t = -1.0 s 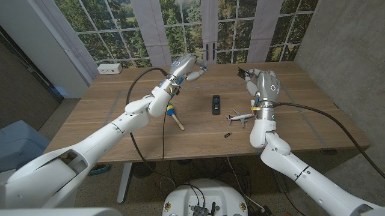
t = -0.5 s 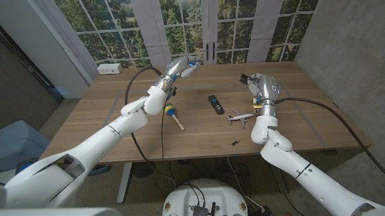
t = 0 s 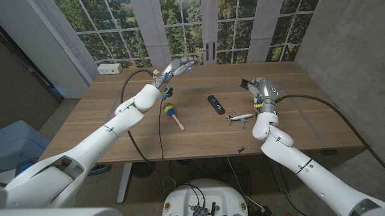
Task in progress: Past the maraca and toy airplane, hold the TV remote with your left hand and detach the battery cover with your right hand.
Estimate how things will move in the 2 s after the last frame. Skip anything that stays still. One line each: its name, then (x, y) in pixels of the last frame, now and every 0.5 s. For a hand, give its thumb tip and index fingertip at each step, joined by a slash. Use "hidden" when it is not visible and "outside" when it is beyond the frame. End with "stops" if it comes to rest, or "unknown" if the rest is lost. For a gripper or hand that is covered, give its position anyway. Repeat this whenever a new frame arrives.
black battery cover: (245, 84) (246, 91) (246, 97) stops
left robot hand: (192, 62)/(195, 59) (188, 62)/(192, 58) (184, 62)/(191, 56) (183, 62)/(190, 56) (181, 62)/(188, 55)
right robot hand: (248, 86)/(250, 82) (248, 91)/(251, 88) (248, 95)/(253, 93) (246, 93)/(256, 89) (248, 88)/(254, 84)

